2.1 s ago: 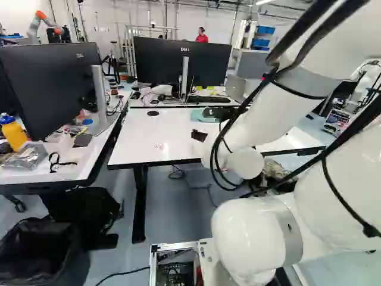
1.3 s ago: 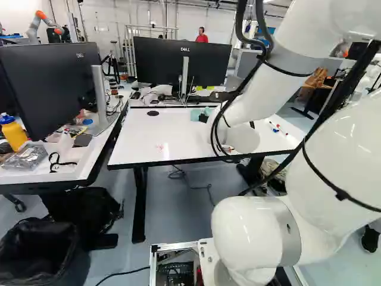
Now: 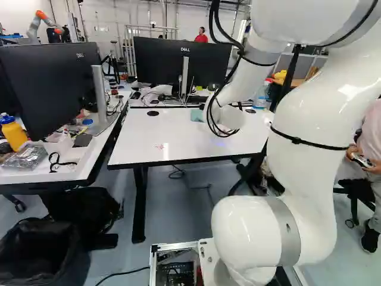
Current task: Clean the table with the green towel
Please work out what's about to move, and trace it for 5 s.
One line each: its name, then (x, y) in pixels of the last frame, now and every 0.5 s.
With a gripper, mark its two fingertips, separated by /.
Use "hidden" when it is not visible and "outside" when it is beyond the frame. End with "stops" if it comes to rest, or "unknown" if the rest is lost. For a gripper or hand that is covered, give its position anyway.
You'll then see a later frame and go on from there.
green towel: (204, 115) (204, 115) (204, 115) (204, 115) (204, 115) (205, 114) (205, 113) (203, 111) (199, 108) (193, 107) (185, 107)
robot's right gripper: (204, 105)/(225, 107) (202, 104)/(222, 105) (200, 105)/(219, 107) (198, 108)/(217, 110) (198, 114)/(216, 115) (199, 116)/(215, 117) (205, 117)/(209, 117) (204, 114)/(208, 114) (199, 110)/(202, 110) (191, 107)/(195, 107) (184, 107)/(187, 107)

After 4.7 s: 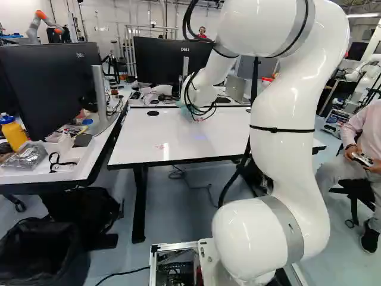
green towel: (190, 107) (182, 107) (174, 108) (168, 109) (166, 110) (166, 113) (166, 115) (166, 117) stops
robot's right gripper: (188, 107)/(192, 107) (181, 107)/(184, 107) (173, 106)/(176, 106) (166, 107)/(169, 107) (166, 108)/(169, 108) (166, 111)/(169, 111) (166, 114)/(170, 114) (167, 118)/(170, 117) stops

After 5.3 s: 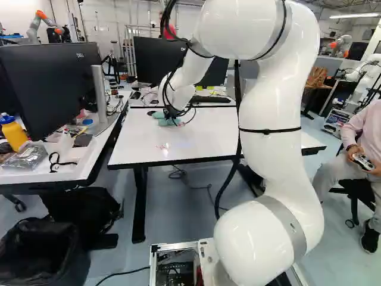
green towel: (167, 119) (173, 117) (168, 116) (164, 116) (160, 116) (161, 117) (164, 117) (167, 115) (163, 113) (160, 115) (159, 118)
robot's right gripper: (168, 120)/(171, 120) (174, 118)/(177, 118) (172, 115)/(175, 115) (165, 114)/(168, 114) (159, 116)/(162, 116) (161, 119)/(164, 119) (168, 119)/(172, 119) (169, 116)/(172, 116) (164, 114)/(168, 114) (160, 116)/(163, 116) (160, 120)/(163, 120)

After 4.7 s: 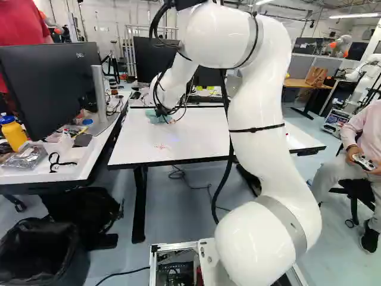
green towel: (158, 116) (160, 119) (162, 120) (169, 117) (177, 116) (181, 116) (182, 116) (178, 114) (173, 114) (167, 116) (161, 121)
robot's right gripper: (159, 118)/(162, 117) (161, 121)/(165, 121) (163, 119)/(166, 119) (170, 115)/(174, 115) (179, 114)/(183, 114) (184, 115)/(188, 115) (184, 115)/(188, 115) (181, 113)/(185, 113) (176, 112)/(180, 112) (170, 116)/(174, 116) (164, 120)/(168, 119)

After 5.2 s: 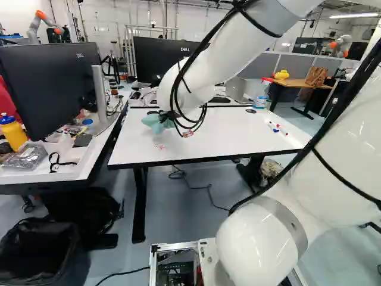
green towel: (158, 123) (156, 127) (159, 136) (161, 142) (162, 145) (162, 147) (159, 145) (157, 144) (154, 144) (157, 148) (163, 145)
robot's right gripper: (161, 122)/(166, 121) (160, 127)/(164, 126) (162, 134)/(166, 133) (164, 141)/(168, 140) (164, 143)/(169, 142) (165, 148)/(169, 147) (165, 147)/(169, 146) (161, 142)/(165, 141) (155, 146)/(159, 145) (159, 150)/(164, 149) (167, 146)/(171, 145)

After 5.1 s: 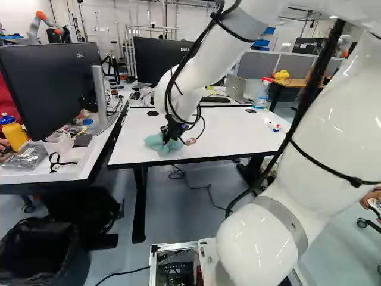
green towel: (164, 144) (158, 141) (152, 145) (156, 143) (160, 141) (164, 138) (174, 139) (185, 139) (186, 139) (188, 130) (192, 119)
robot's right gripper: (166, 145)/(171, 144) (159, 142)/(163, 141) (154, 147)/(158, 146) (156, 152)/(160, 151) (162, 144)/(166, 143) (167, 135)/(172, 134) (177, 137)/(181, 136) (187, 137)/(191, 136) (188, 137)/(193, 136) (189, 129)/(194, 129) (193, 118)/(197, 118)

